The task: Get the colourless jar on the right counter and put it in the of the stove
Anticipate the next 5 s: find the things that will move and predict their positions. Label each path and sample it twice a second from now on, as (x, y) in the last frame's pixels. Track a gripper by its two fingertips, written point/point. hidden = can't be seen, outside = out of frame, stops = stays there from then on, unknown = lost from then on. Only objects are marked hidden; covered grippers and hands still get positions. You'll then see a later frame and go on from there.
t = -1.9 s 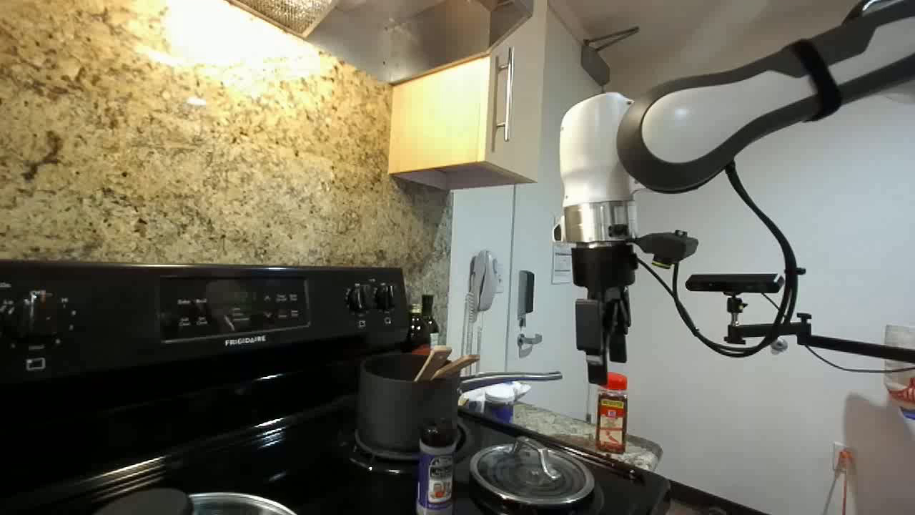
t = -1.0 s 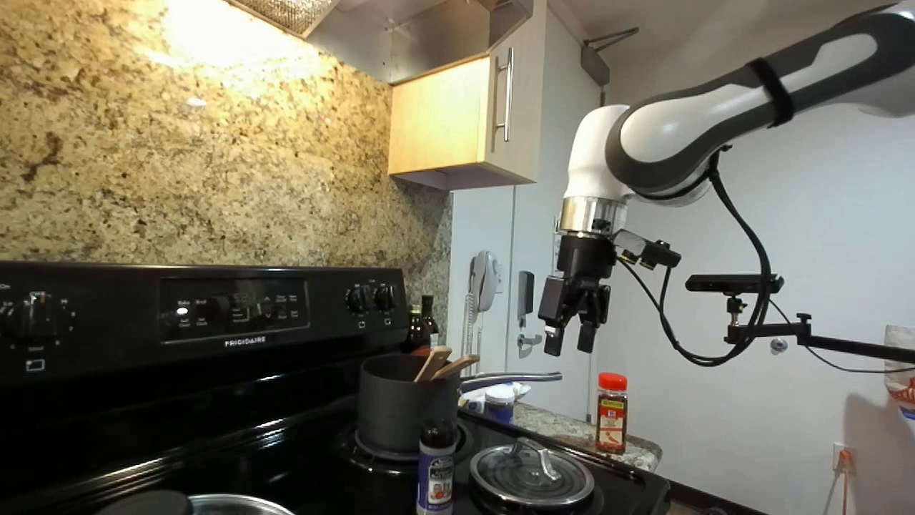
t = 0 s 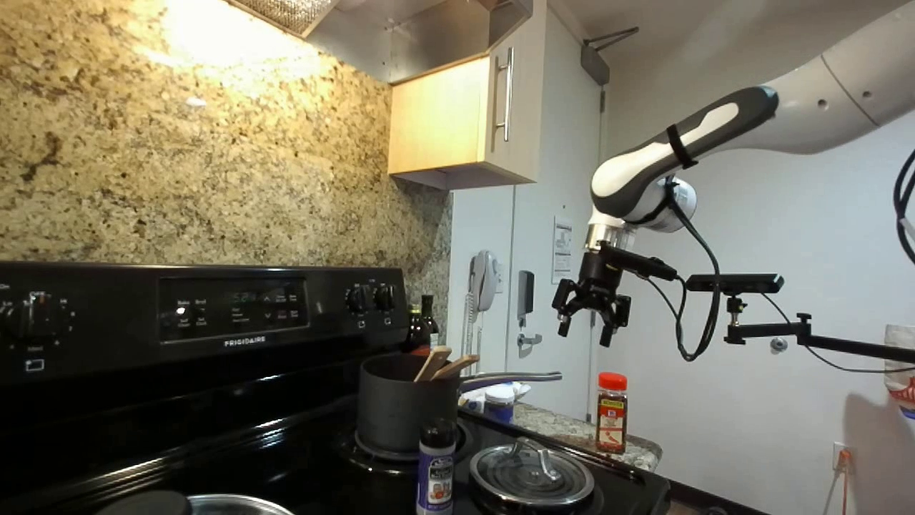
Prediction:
clear spice jar with red lid: (612, 413) (612, 413) (612, 413) (612, 413) (612, 413) (612, 413) (611, 411) (606, 393) (600, 374) (596, 356) (597, 337)
gripper: (603, 345)/(565, 337) (606, 358)/(565, 347) (596, 342)/(555, 335) (629, 348)/(586, 347) (636, 374)/(591, 373) (634, 383)/(589, 377) (634, 391)/(591, 384) (620, 403)/(591, 398) (617, 397)/(588, 392) (613, 336)/(584, 332) (618, 323)/(589, 318)

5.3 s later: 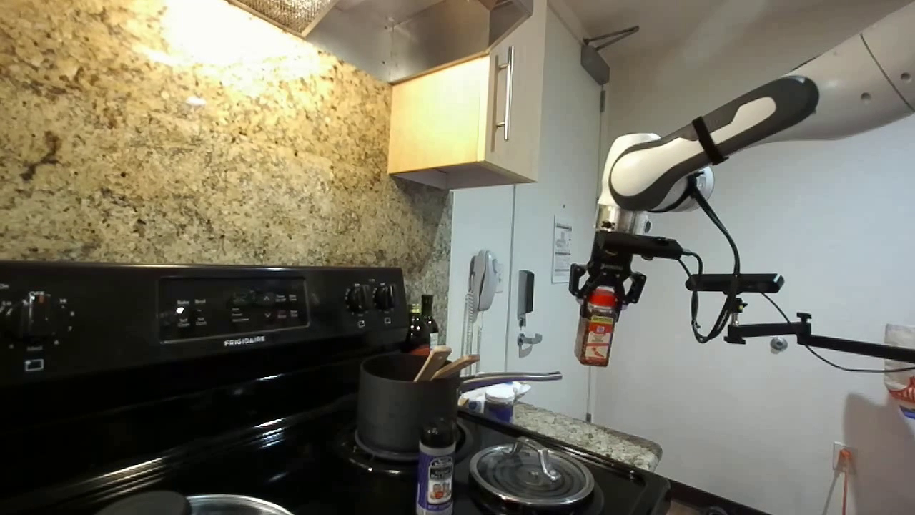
clear spice jar with red lid: (598, 328) (583, 297) (581, 283) (572, 288) (555, 316) (535, 357) (518, 393) (490, 454) (458, 494) (418, 479) (389, 466)
gripper: (613, 320)/(585, 317) (598, 286)/(572, 287) (596, 265)/(576, 267) (599, 267)/(579, 269) (567, 288)/(550, 290) (546, 343)/(529, 350) (550, 347)/(531, 355) (536, 420)/(514, 437) (480, 484)/(450, 511) (433, 450)/(396, 475) (410, 441)/(372, 463)

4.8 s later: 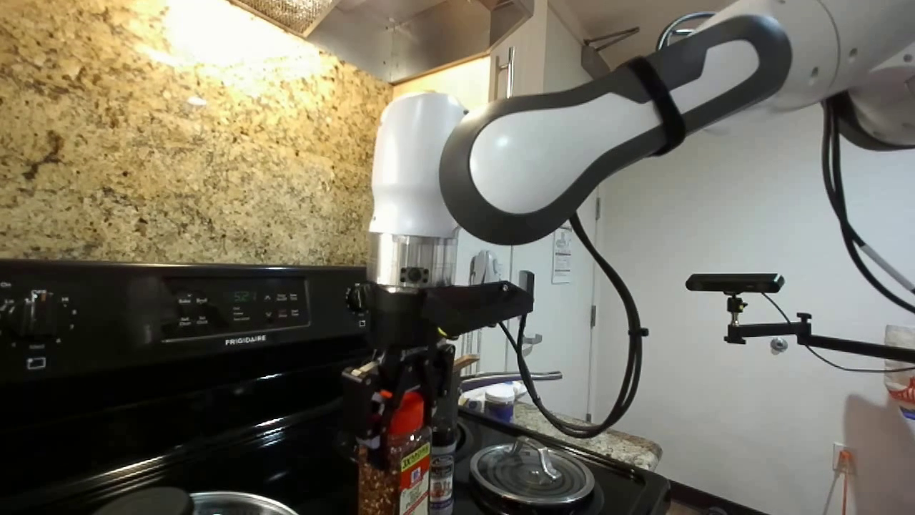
clear spice jar with red lid: (393, 471) (384, 460) (384, 459) (375, 465) (356, 482) (348, 496) (353, 499) (372, 497) (389, 496) stops
gripper: (419, 441)/(380, 466) (407, 432)/(369, 450) (407, 433)/(369, 451) (403, 436)/(365, 454) (378, 461)/(334, 484) (375, 473)/(326, 497) (383, 469)/(334, 493) (391, 468)/(344, 494) (418, 465)/(374, 495) (416, 464)/(375, 493) (421, 468)/(369, 503)

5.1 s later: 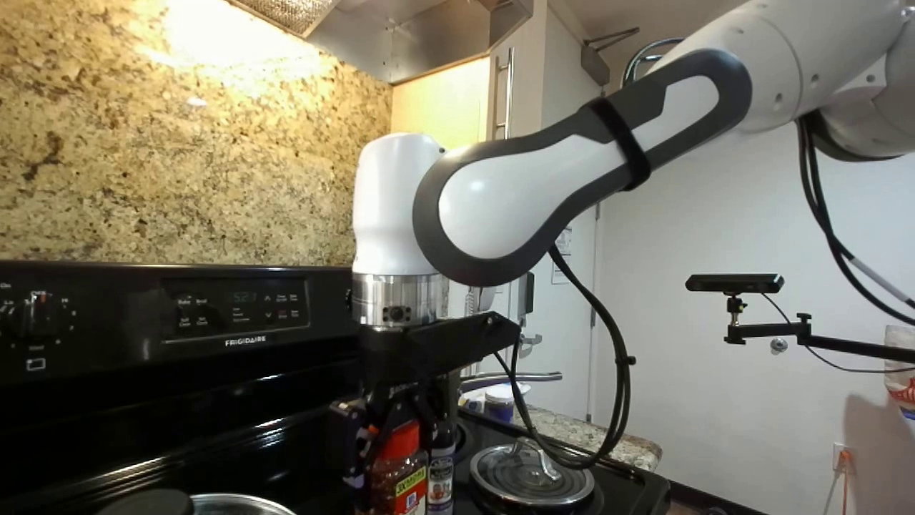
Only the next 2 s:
gripper: (421, 466)/(366, 504) (420, 461)/(358, 501) (418, 440)/(355, 476) (448, 375)/(387, 404) (490, 294)/(434, 308)

